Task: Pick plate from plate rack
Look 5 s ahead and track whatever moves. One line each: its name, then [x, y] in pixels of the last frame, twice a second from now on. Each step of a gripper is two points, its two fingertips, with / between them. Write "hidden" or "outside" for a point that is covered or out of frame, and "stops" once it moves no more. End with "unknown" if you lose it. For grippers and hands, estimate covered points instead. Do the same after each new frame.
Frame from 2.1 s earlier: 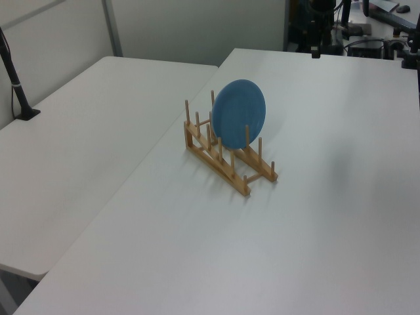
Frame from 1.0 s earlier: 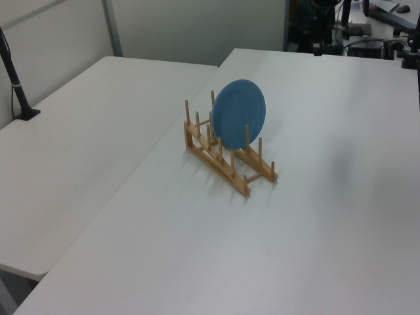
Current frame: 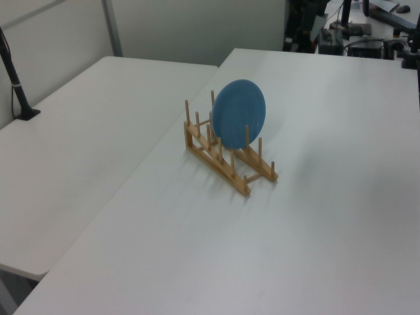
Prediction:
gripper: [288, 43]/[285, 52] [268, 54]/[271, 64] [247, 71]/[250, 84] [236, 84]/[240, 98] [236, 84]/[239, 95] [234, 81]/[237, 91] [235, 70]/[238, 80] [241, 66]/[245, 79] [243, 68]/[248, 81] [242, 74]/[246, 86] [238, 80]/[239, 87]

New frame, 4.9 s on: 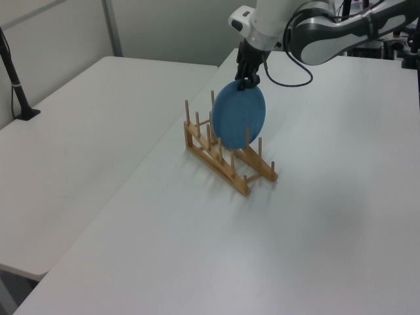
blue plate: [238, 114] [234, 111] [233, 99] [238, 81] [256, 78] [282, 91] [284, 114] [283, 123] stops
gripper: [238, 79]/[240, 89] [238, 81]/[238, 83] [238, 71]/[238, 73] [243, 48]/[244, 50] [272, 49]/[272, 51] [299, 69]/[298, 69] [297, 102]/[297, 103] [293, 113]/[293, 114] [305, 98]/[298, 104] [299, 67]/[290, 76] [324, 42]/[315, 55]

